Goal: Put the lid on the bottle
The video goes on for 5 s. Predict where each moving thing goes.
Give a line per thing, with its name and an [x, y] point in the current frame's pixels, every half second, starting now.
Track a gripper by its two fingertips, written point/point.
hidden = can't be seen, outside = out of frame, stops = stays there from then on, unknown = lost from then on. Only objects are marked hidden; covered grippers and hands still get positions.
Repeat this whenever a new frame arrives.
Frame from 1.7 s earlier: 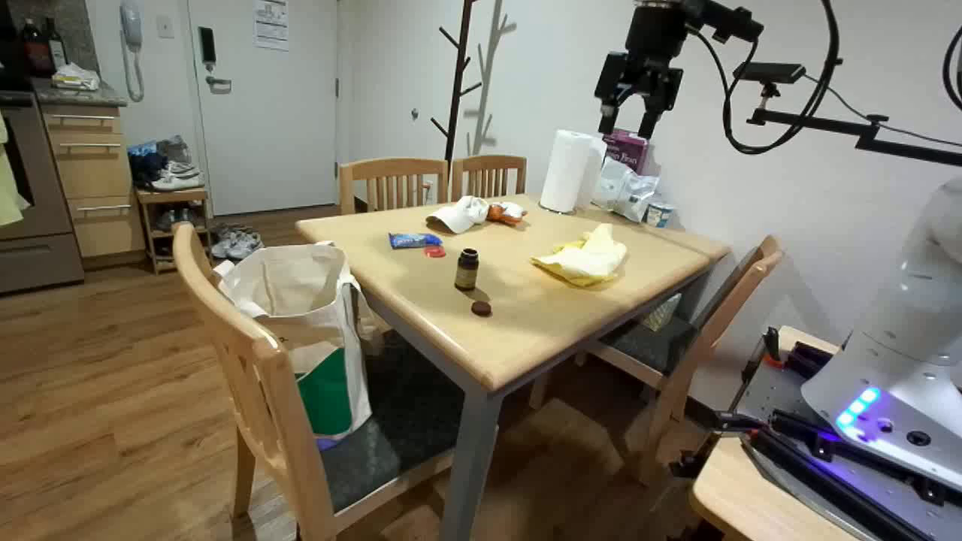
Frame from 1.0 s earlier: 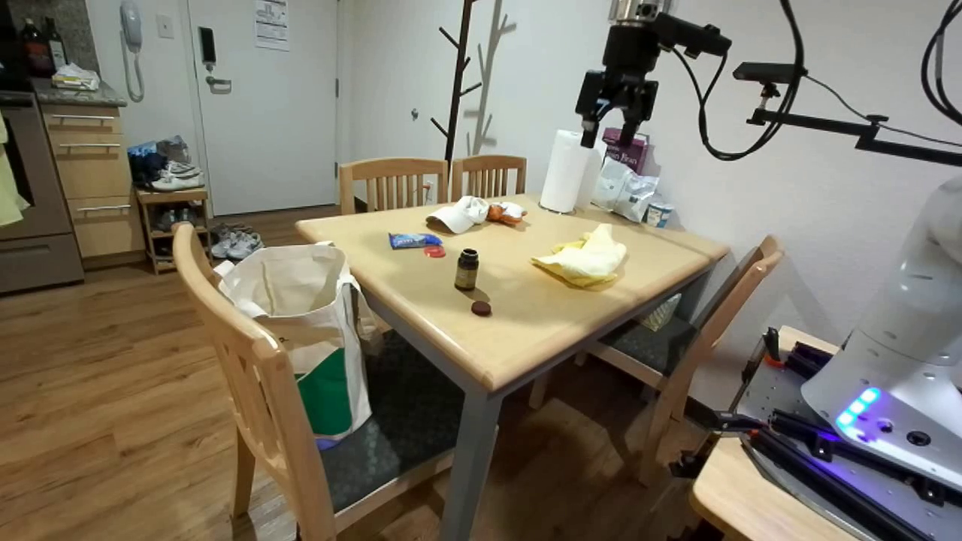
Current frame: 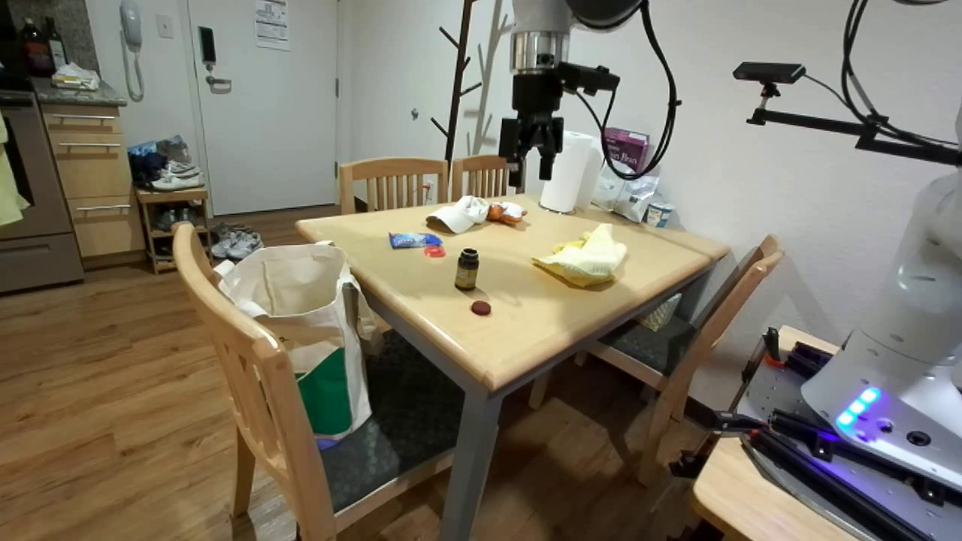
gripper: [544, 181]/[516, 187] [533, 206]/[503, 213] [516, 247]/[485, 253] [523, 279]/[493, 290] [505, 280]/[475, 289] [497, 293]/[466, 302] [488, 295]/[458, 306] [488, 296]/[457, 307] [492, 300]/[463, 310] [485, 304]/[467, 311] [496, 305]/[464, 317]

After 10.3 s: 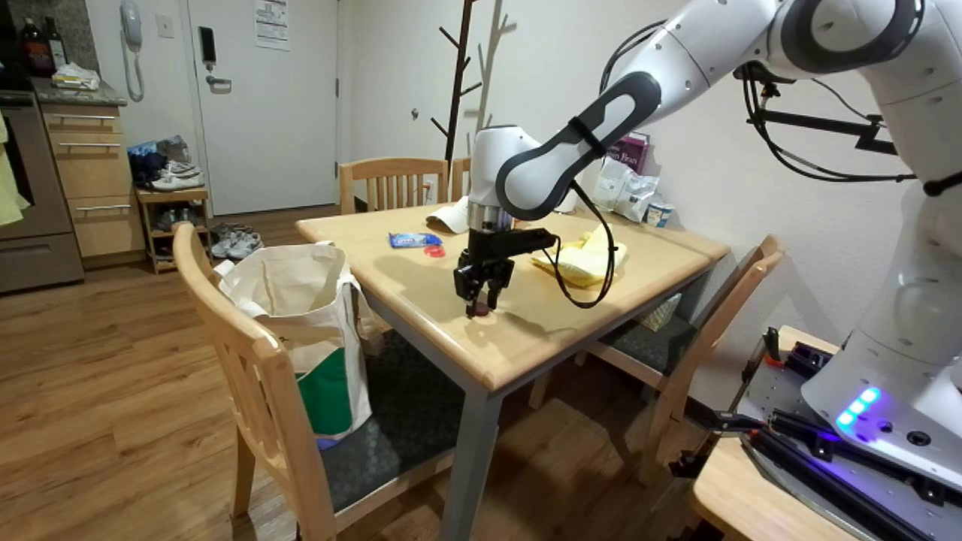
dark red bottle lid: [479, 308] [479, 306] [479, 281] [475, 255] [470, 229] stops
gripper: [491, 308]/[471, 315] [487, 308]/[473, 313] [487, 281]/[473, 285] [483, 256]/[468, 260] [479, 227]/[464, 231] [484, 220]/[470, 224] [481, 223]/[466, 227] stops

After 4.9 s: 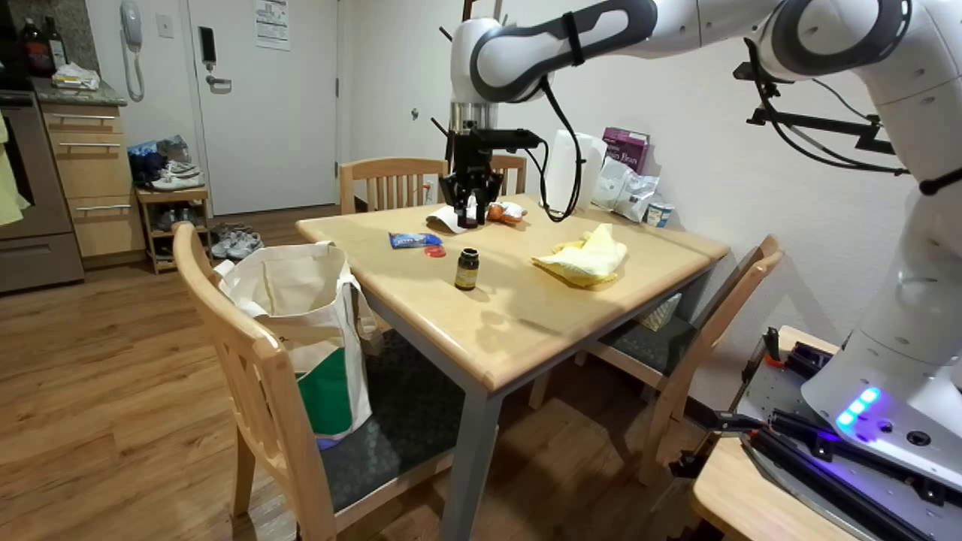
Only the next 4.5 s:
dark red bottle lid: [469, 222] [473, 233] [473, 237] [473, 243] [472, 249] stops
gripper: [479, 224]/[463, 227] [485, 235]/[470, 238] [485, 238]/[469, 242] [487, 247]/[471, 251] [486, 252]/[471, 256] [478, 250]/[462, 254] [477, 251]/[462, 254] [480, 249]/[465, 252] stops

